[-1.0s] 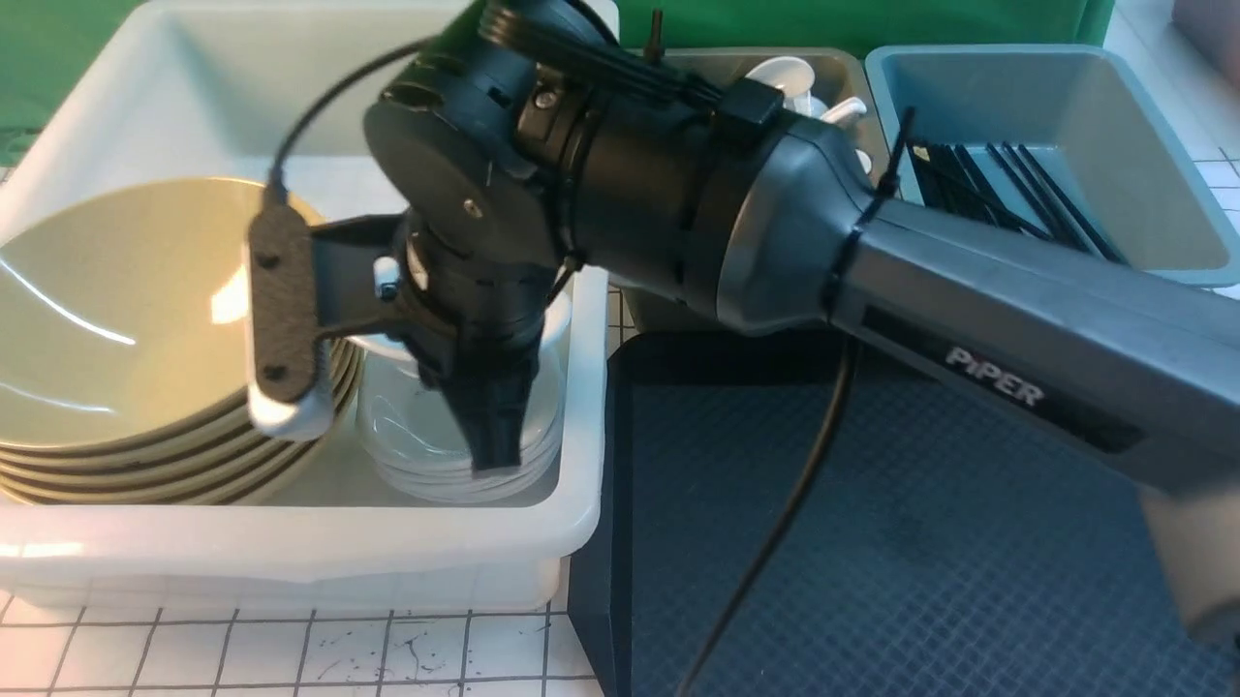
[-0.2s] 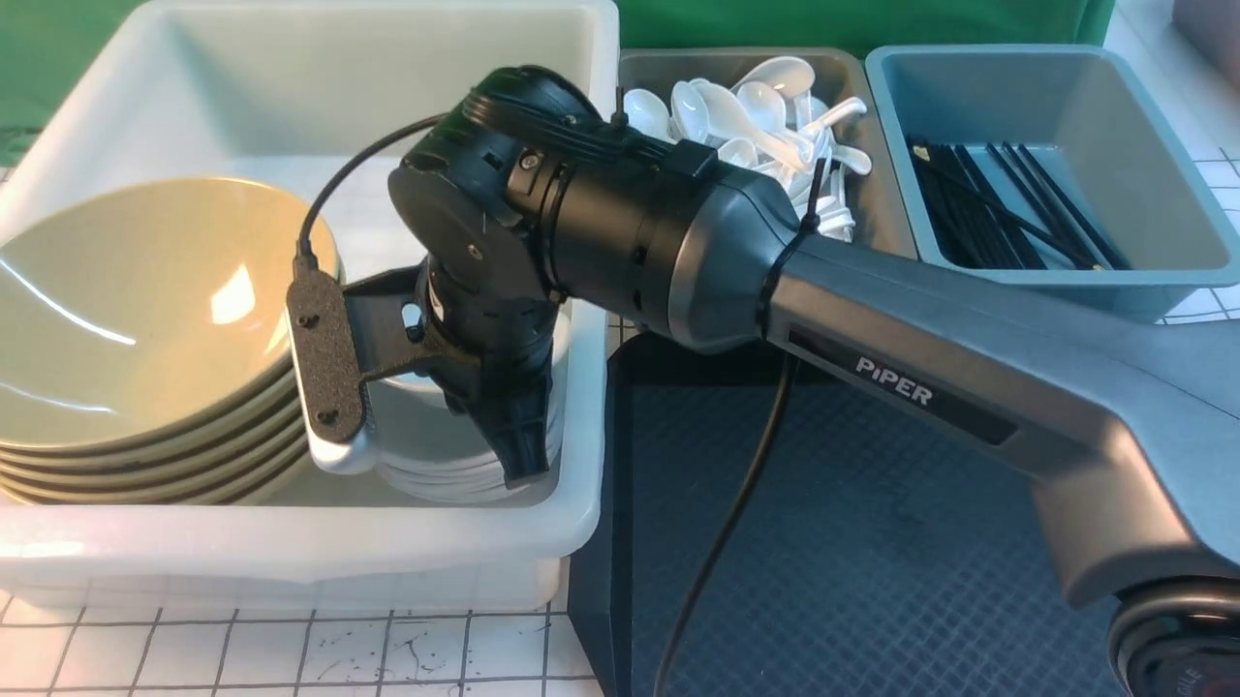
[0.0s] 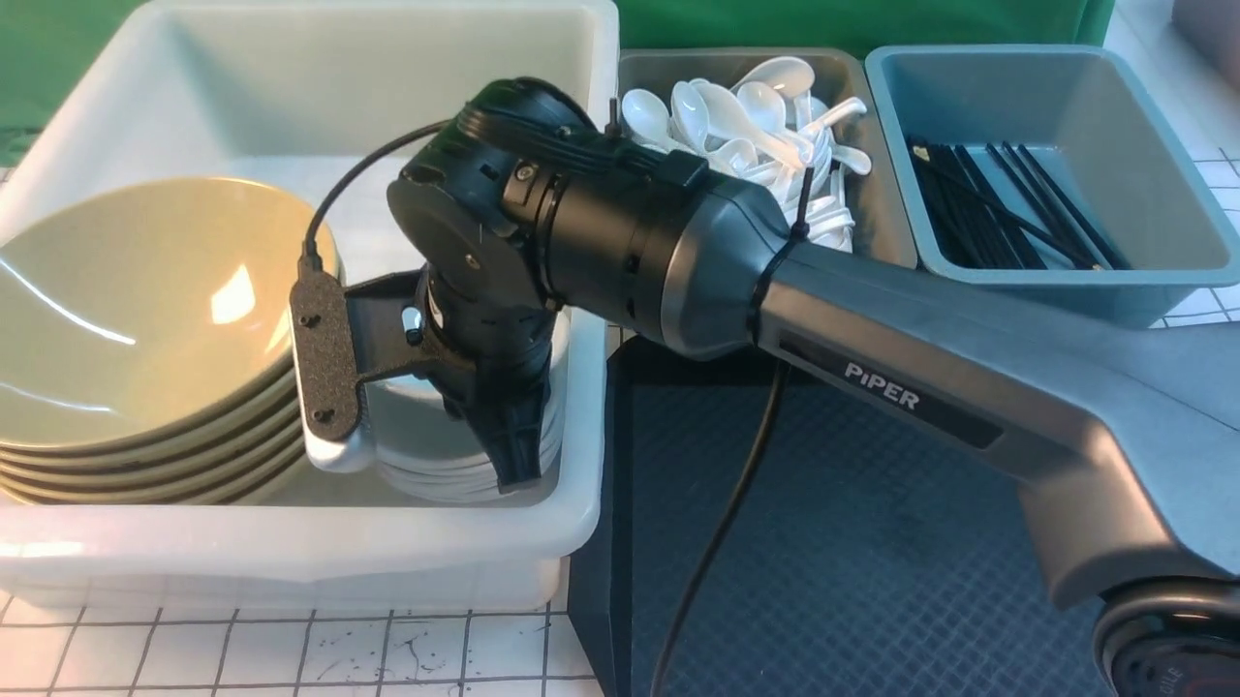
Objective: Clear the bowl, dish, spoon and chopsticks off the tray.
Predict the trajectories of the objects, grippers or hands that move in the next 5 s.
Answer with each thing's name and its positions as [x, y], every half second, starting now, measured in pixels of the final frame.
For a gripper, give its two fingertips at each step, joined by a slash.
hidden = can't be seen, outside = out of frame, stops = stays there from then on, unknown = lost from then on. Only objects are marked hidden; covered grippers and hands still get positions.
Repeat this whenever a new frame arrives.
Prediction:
robot's left gripper: outside outside [13, 492]/[13, 492] [160, 614]/[160, 614] outside outside outside outside outside [76, 576]/[76, 576] [113, 630]/[113, 630]
robot's right gripper: [486, 408]/[484, 395] [493, 417]/[492, 321] [693, 197]/[714, 172] [1096, 492]/[1100, 488] [1107, 493]/[1113, 487] outside outside stops

